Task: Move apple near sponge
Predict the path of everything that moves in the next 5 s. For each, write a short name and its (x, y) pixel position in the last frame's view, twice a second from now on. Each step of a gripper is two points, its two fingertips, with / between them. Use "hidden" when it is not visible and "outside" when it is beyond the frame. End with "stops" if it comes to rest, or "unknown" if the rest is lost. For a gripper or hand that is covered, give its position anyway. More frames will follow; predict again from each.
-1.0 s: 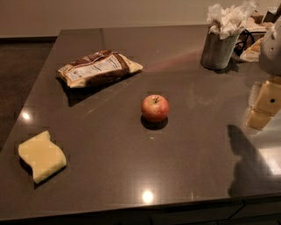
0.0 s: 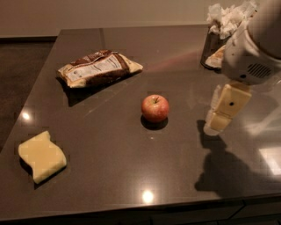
red apple: (155, 109) (155, 109) (155, 109) (155, 109) (155, 109) (150, 108) (135, 107) (120, 106) (101, 110) (88, 119) (77, 129)
robot gripper: (211, 132)/(207, 63) (180, 130)/(182, 67) (162, 132)/(166, 74) (153, 134)/(157, 82) (151, 128)/(152, 91) (145, 124)/(144, 96) (130, 124)/(128, 94) (116, 124)/(113, 93) (97, 129)/(94, 96) (86, 138)/(81, 105) (76, 149)/(70, 115)

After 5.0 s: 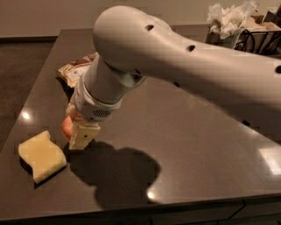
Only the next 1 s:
red apple: (77, 129) (76, 132) (75, 135)
robot gripper: (76, 149)/(70, 115) (75, 151)/(69, 118) (73, 153)/(68, 120)

